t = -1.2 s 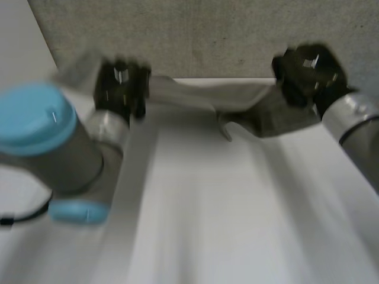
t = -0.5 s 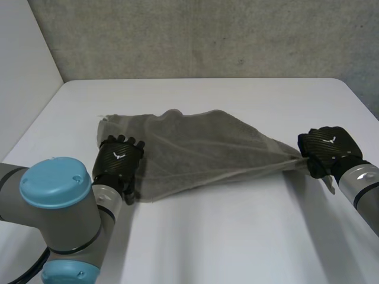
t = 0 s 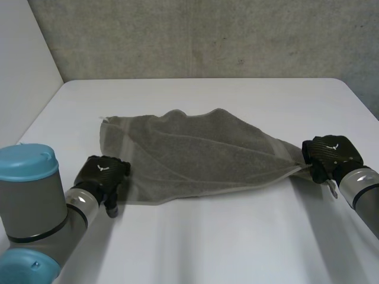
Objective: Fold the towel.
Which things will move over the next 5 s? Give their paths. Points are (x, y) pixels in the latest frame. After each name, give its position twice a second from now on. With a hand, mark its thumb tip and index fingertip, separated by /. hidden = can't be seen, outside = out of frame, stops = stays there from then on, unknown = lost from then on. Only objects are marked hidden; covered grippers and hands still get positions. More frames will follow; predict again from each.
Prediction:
gray towel: (195, 157) (195, 157) (195, 157) (195, 157) (198, 154) (205, 153) (221, 138) (213, 55) (209, 96) (206, 114) (201, 109)
left robot hand: (113, 215)/(127, 172) (120, 196)/(131, 173) (120, 193)/(132, 167) (122, 202)/(134, 173) (119, 191)/(128, 170) (108, 178)/(113, 164) (72, 136)/(74, 125) (70, 23)/(70, 14) (63, 67)/(60, 52) (62, 77)/(61, 63) (86, 85)/(89, 74)
right robot hand: (315, 176)/(307, 162) (313, 179)/(306, 164) (313, 179)/(305, 164) (313, 180)/(304, 166) (318, 173)/(310, 159) (331, 161)/(323, 148) (362, 142)/(351, 131) (332, 50)/(322, 27) (358, 60)/(347, 41) (357, 58)/(346, 42) (312, 74)/(302, 58)

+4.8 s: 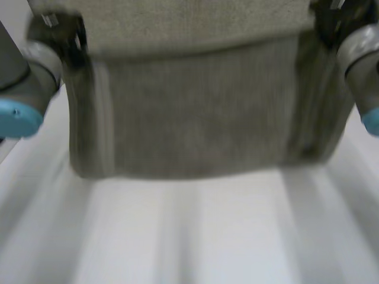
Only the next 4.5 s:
gray towel: (204, 106) (195, 112) (205, 146) (202, 159) (198, 156) (208, 156) (257, 159) (226, 164) (216, 165) (183, 164)
left robot hand: (82, 64)/(85, 52) (93, 118)/(95, 107) (75, 133)/(76, 121) (94, 140)/(94, 116) (105, 147)/(103, 99) (106, 157)/(101, 104) (106, 157)/(101, 104) (109, 160)/(105, 107) (115, 164)/(112, 111) (125, 125)/(117, 64)
right robot hand: (326, 43)/(317, 27) (291, 121)/(280, 105) (317, 135)/(303, 119) (301, 135)/(286, 113) (298, 147)/(281, 110) (321, 170)/(307, 137) (362, 113)/(351, 94) (230, 144)/(210, 117) (262, 182)/(248, 157) (192, 173)/(167, 142)

